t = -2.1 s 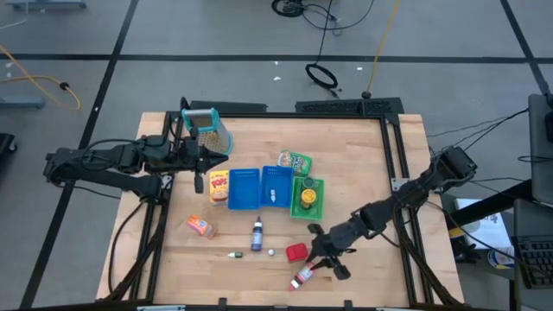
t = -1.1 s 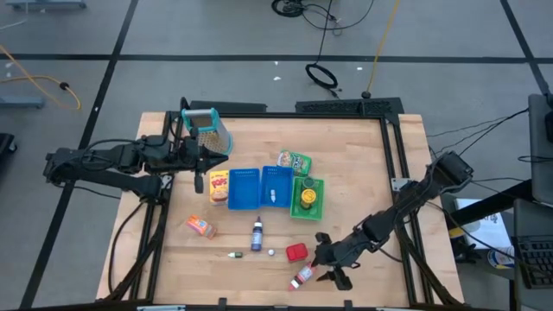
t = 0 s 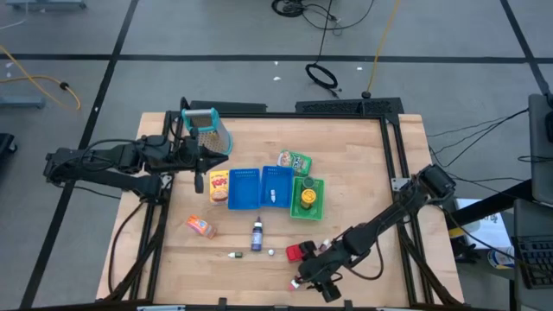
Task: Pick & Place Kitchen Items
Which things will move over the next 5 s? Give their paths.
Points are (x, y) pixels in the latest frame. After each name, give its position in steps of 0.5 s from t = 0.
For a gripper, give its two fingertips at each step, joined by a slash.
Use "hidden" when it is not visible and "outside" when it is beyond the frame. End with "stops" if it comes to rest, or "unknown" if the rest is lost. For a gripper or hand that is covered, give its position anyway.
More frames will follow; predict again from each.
red container: (296, 252) (296, 252) (296, 252) (296, 251) (295, 250) (295, 249) (294, 248) (294, 244) (295, 237) (297, 229) (304, 212)
robot's right gripper: (307, 288)/(301, 275) (307, 283)/(302, 271) (304, 280)/(299, 268) (297, 257)/(294, 245) (296, 257)/(293, 244) (296, 259)/(292, 242) (296, 259)/(291, 242) (297, 254)/(294, 238) (298, 254)/(295, 241) (299, 235)/(297, 222) (304, 214)/(304, 201)

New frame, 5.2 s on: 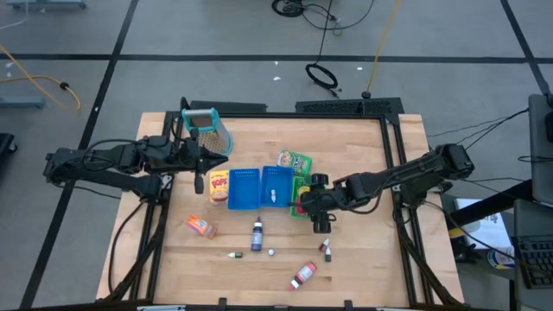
robot's right gripper: (307, 212)/(307, 199) (307, 212)/(308, 199) (307, 215)/(307, 200) (305, 213)/(306, 198) (306, 207)/(307, 193) (308, 204)/(309, 192) (305, 204)/(307, 192) (306, 202)/(307, 191) (310, 247)/(306, 235) (309, 273)/(304, 261) (305, 284)/(300, 274)

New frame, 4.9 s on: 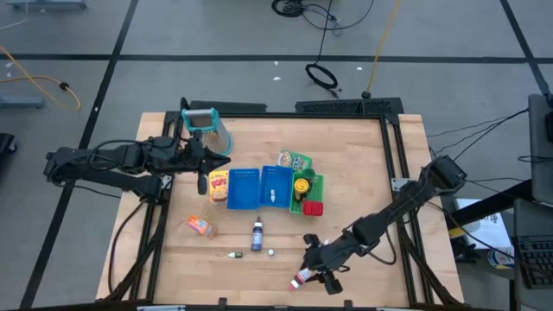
pink food coloring bottle: (302, 276) (302, 276) (302, 276) (302, 276) (302, 276) (297, 275) (291, 253) (286, 226) (284, 203) (283, 182) (279, 173)
robot's left gripper: (230, 159)/(230, 160) (230, 159)/(230, 160) (230, 159)/(230, 160) (230, 159)/(230, 160) (230, 159)/(230, 160) (232, 160)/(233, 161) (235, 160)/(235, 161) (238, 156)/(238, 157) (254, 159)/(254, 168) (260, 155)/(260, 178) (274, 161)/(272, 185)
robot's right gripper: (305, 282)/(301, 271) (306, 285)/(301, 274) (308, 279)/(303, 268) (310, 278)/(305, 266) (313, 276)/(308, 263) (308, 278)/(303, 268) (303, 270)/(300, 262) (292, 235)/(291, 226) (285, 201)/(287, 191) (284, 187)/(286, 177) (281, 177)/(283, 168)

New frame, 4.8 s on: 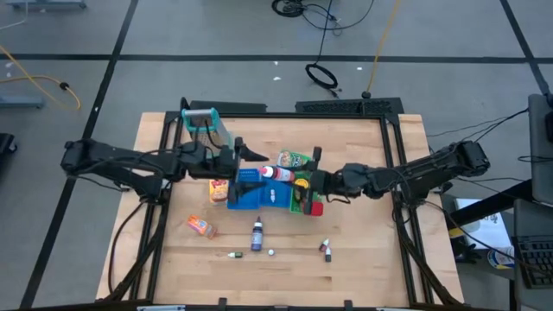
robot's left gripper: (269, 160)/(267, 184) (280, 161)/(277, 186) (283, 167)/(283, 176) (283, 169)/(283, 174) (284, 170)/(284, 175) (280, 167)/(280, 171) (275, 161)/(276, 165) (276, 169)/(277, 172) stops
robot's right gripper: (281, 180)/(283, 170) (280, 178)/(282, 168) (280, 177)/(282, 167) (280, 180)/(282, 169) (285, 175)/(289, 164) (294, 167)/(298, 157) stops

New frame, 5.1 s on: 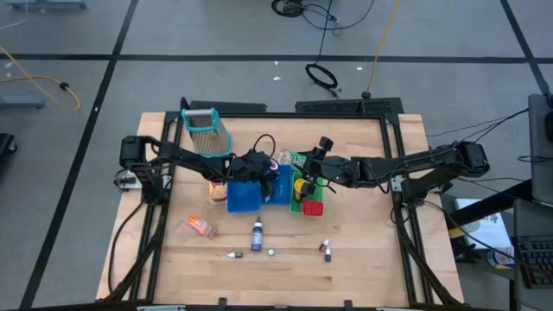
dark blue food coloring bottle: (257, 235) (257, 235) (257, 235) (257, 235) (257, 235) (257, 235) (257, 235) (260, 234) (267, 233) stops
robot's left gripper: (275, 168)/(279, 175) (275, 166)/(279, 175) (275, 162)/(281, 175) (268, 162)/(274, 173) (254, 191)/(261, 198) (245, 221)/(254, 225) (246, 239)/(256, 241) (252, 241)/(262, 244) (260, 230)/(270, 234) (269, 224)/(274, 236) (264, 220)/(259, 233)
robot's right gripper: (294, 163)/(298, 154) (294, 163)/(298, 154) (294, 163)/(298, 154) (294, 163)/(298, 154) (294, 163)/(298, 154) (293, 169)/(297, 159) (293, 171)/(297, 161) (293, 171)/(297, 161) (294, 174)/(298, 164) stops

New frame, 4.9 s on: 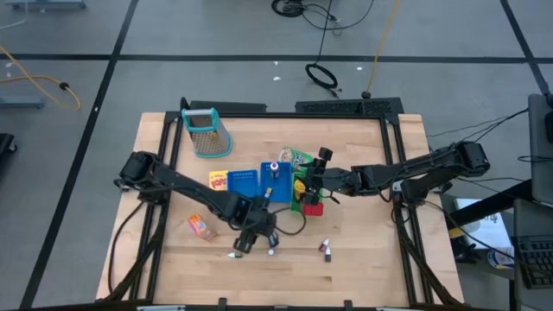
dark blue food coloring bottle: (269, 232) (269, 232) (269, 232) (268, 232) (267, 228) (260, 218) (264, 201) (266, 191) stops
robot's left gripper: (263, 221)/(257, 234) (267, 219)/(260, 231) (271, 226)/(262, 236) (270, 230)/(260, 238) (263, 230)/(259, 234) (257, 214)/(255, 220) (259, 196)/(257, 203) (264, 181)/(262, 188) stops
robot's right gripper: (296, 175)/(299, 166) (296, 175)/(299, 166) (296, 175)/(299, 166) (296, 175)/(299, 165) (296, 175)/(299, 165) (289, 189)/(290, 179) (287, 207)/(286, 196) (285, 199)/(286, 188) (283, 191)/(284, 179) (273, 191)/(275, 178) (271, 194)/(272, 179)

